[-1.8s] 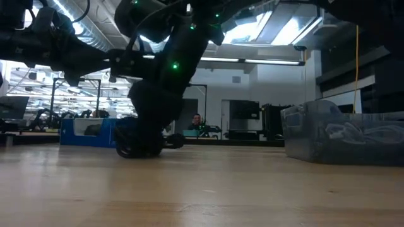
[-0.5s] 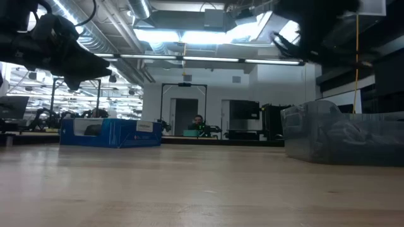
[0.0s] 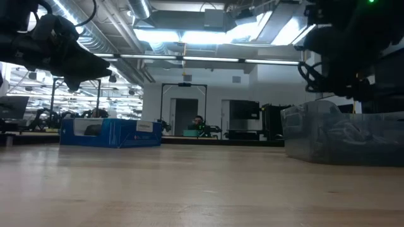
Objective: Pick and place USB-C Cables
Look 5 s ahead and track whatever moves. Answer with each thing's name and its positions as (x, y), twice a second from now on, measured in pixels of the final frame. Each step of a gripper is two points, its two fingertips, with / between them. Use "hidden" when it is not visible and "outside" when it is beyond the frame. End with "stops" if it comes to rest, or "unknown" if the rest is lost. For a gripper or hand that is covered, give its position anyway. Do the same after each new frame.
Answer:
coiled black cable: (344, 83) (345, 105) (349, 111) stops
left gripper: (110, 64)/(106, 62) (110, 64)/(106, 62) (110, 64)/(106, 62) (106, 65)/(100, 57) (106, 66)/(99, 56) (108, 68)/(102, 58) (109, 68)/(104, 59) (110, 69)/(105, 59) (110, 69)/(106, 60) (108, 67)/(103, 59) (107, 65)/(101, 57)
right gripper: (328, 90)/(341, 94) (321, 88)/(333, 90) outside outside outside outside outside outside (295, 48)/(312, 40) (299, 65)/(314, 56) (302, 78)/(314, 69)

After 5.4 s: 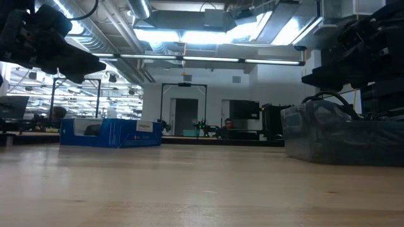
left gripper: (106, 66)/(100, 59) (106, 66)/(100, 59) (106, 66)/(100, 59) (106, 66)/(100, 59) (106, 66)/(100, 59) (106, 61)/(99, 53) (108, 58)/(102, 49) stops
right gripper: (301, 79)/(312, 70) (302, 81)/(312, 71) (308, 77)/(319, 67) (313, 68)/(317, 56) (319, 59)/(315, 46) (321, 55)/(314, 42) stops

